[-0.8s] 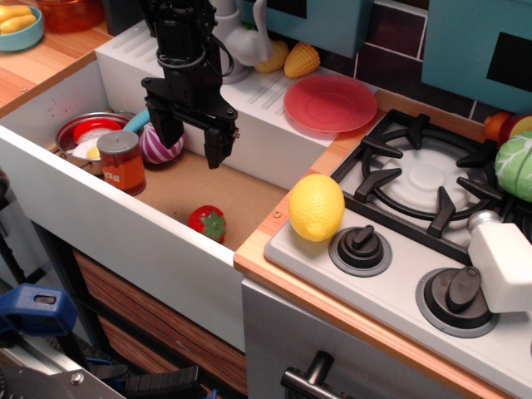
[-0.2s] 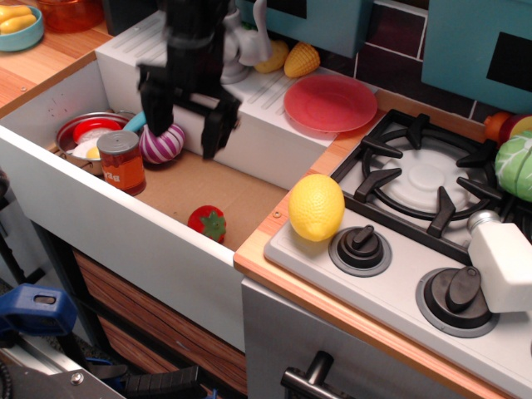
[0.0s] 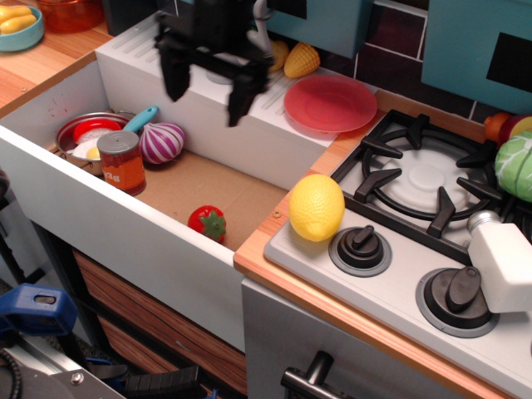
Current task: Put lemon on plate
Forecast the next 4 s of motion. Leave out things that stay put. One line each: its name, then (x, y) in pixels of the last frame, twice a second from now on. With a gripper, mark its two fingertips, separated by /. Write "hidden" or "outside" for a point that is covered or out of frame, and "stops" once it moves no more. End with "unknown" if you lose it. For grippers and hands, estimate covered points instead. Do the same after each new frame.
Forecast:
yellow lemon: (316, 208) (316, 208) (316, 208) (318, 208) (326, 211) (324, 203) (323, 156) (323, 110) (324, 85)
black gripper: (175, 101)/(233, 126) (240, 144)/(312, 162) (282, 163)/(356, 175) (288, 191)/(358, 202) (298, 204)/(362, 216) (294, 206)/(359, 219) (299, 158)/(356, 173) (305, 109)/(353, 127) (308, 82)/(352, 100)

